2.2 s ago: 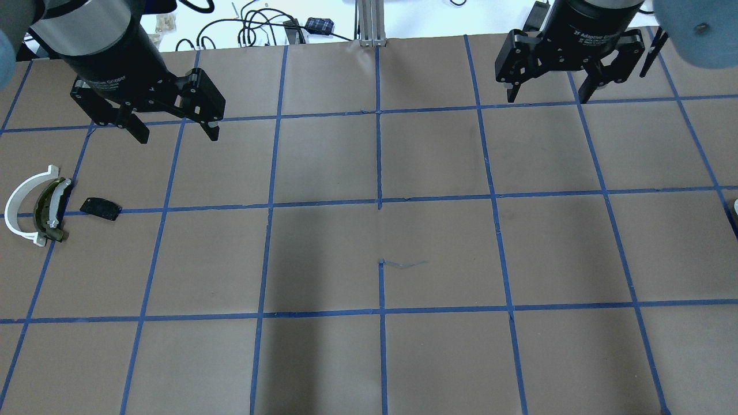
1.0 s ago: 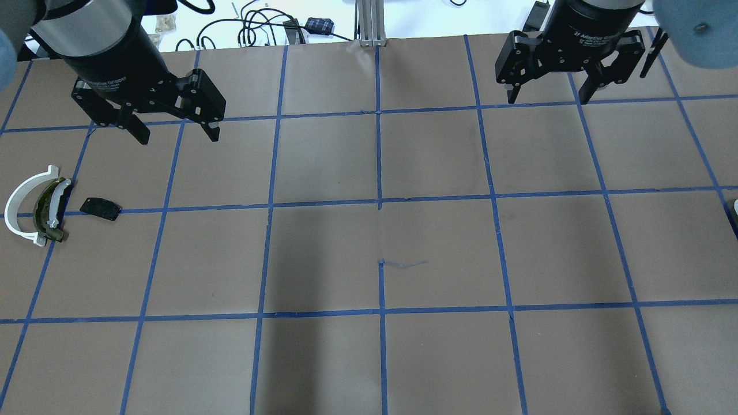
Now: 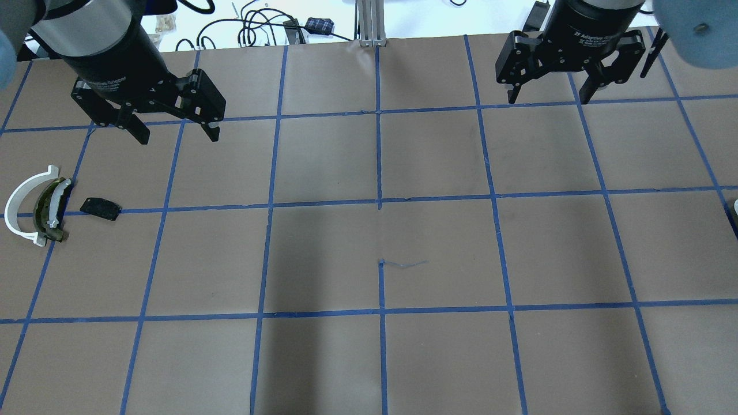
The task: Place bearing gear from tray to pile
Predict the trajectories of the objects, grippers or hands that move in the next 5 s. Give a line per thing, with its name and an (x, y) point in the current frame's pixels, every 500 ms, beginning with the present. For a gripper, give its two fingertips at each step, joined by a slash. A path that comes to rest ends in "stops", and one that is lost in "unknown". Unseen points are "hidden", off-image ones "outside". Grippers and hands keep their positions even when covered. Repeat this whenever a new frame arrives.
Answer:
robot's right gripper: (513, 100)/(580, 99) (551, 98)/(617, 89) (705, 107)/outside outside outside outside outside outside outside outside outside

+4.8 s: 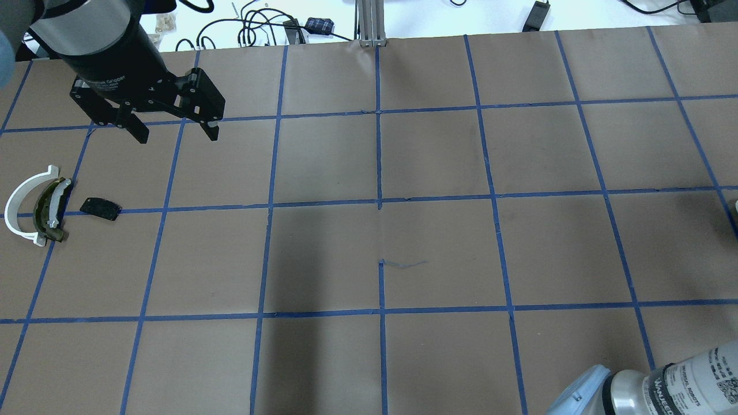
small black bearing gear: hidden hidden hidden hidden (428, 187) (396, 208) (381, 218) stops
robot's left gripper: (150, 138)/(214, 135) (149, 138)/(214, 135) (149, 136)/(213, 133) (149, 136)/(213, 133) (150, 136)/(214, 132) (149, 136)/(213, 132) (149, 135)/(214, 132) (149, 134)/(214, 130) (177, 157)/(237, 151) (304, 163)/(351, 148) (348, 189)/(390, 180)
robot's right gripper: outside outside (690, 152)/(703, 150) (523, 156)/(536, 155) (404, 197)/(416, 197) (385, 216)/(396, 217) (379, 195)/(416, 193) (468, 147)/(516, 144) (617, 140)/(663, 126) outside outside

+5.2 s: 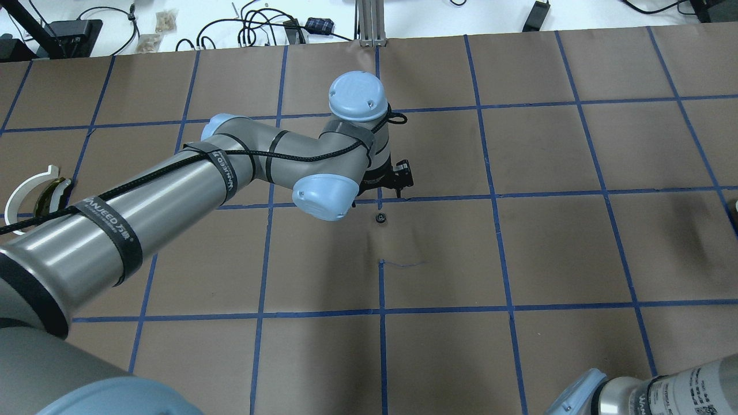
small black bearing gear: (381, 218) (381, 218) (370, 211) (357, 203) (345, 195) (233, 195) (122, 219) (114, 225) (112, 229) stops
small black bearing gear: hidden hidden hidden hidden hidden hidden hidden hidden hidden (476, 179) (385, 192)
robot's left gripper: (354, 201)/(395, 193) (359, 219)/(393, 211) (360, 219)/(393, 212) (370, 218)/(384, 215) (347, 197)/(358, 195) (218, 176)/(230, 175) (116, 217)/(127, 217) (111, 234)/(121, 234) (81, 214)/(115, 213) (78, 192)/(122, 188) (121, 175)/(166, 170)
robot's right gripper: outside outside outside outside outside outside outside (732, 194)/(733, 184) (601, 173)/(607, 165) (478, 182)/(488, 176) (398, 198)/(407, 193)

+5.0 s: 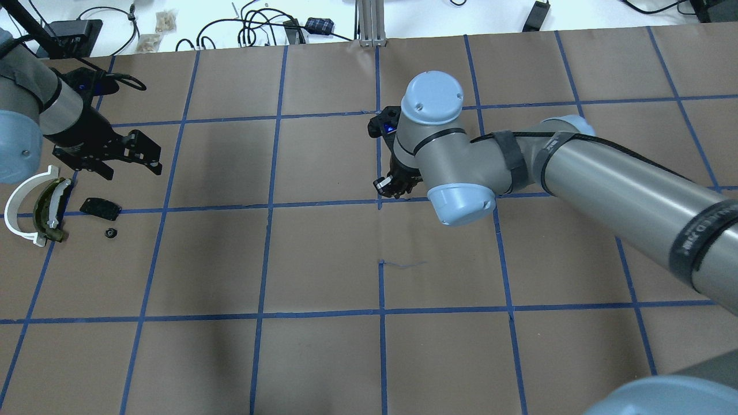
small black bearing gear: (385, 191) (383, 201) (381, 210) (381, 210) (381, 210) (381, 210) (381, 210) (381, 210) (341, 203) (272, 190) (180, 206)
robot's left gripper: (115, 176)/(159, 171) (178, 175)/(223, 171) (219, 188)/(264, 182) (275, 194)/(319, 186) (335, 210)/(377, 203) (353, 209)/(392, 202) (356, 210)/(389, 205) (359, 212)/(386, 207) (365, 212)/(376, 210) (297, 191)/(308, 190) (162, 207)/(173, 206)
robot's right gripper: (401, 196)/(411, 192) (382, 211)/(391, 206) (382, 206)/(412, 190) (455, 177)/(500, 161) (514, 168)/(573, 155) (521, 164)/(585, 156) (522, 166)/(587, 161) (520, 166)/(586, 161) (519, 162)/(584, 157) (504, 120)/(567, 119) (499, 97)/(561, 97)

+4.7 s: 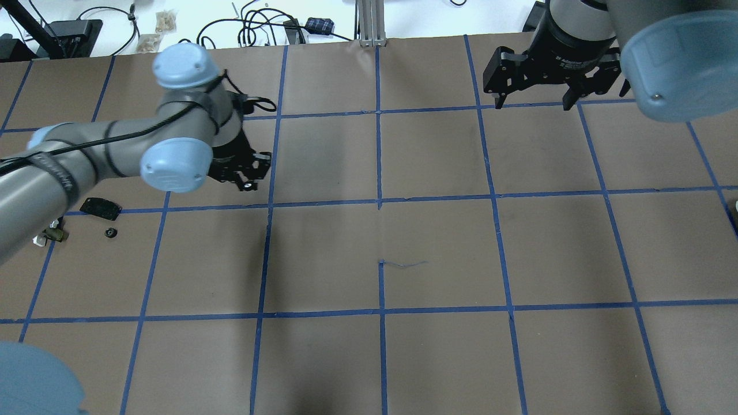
small black bearing gear: (248, 186) (143, 217) (128, 223) stops
robot's left gripper: (248, 188)/(259, 187) (134, 220)/(145, 220) (122, 224)/(132, 224) (123, 224)/(133, 224) (122, 224)/(132, 223) (121, 226)/(131, 225) (121, 226)/(131, 226) (102, 215)/(130, 214) (113, 186)/(156, 183) (163, 136)/(218, 127) (152, 135)/(216, 127)

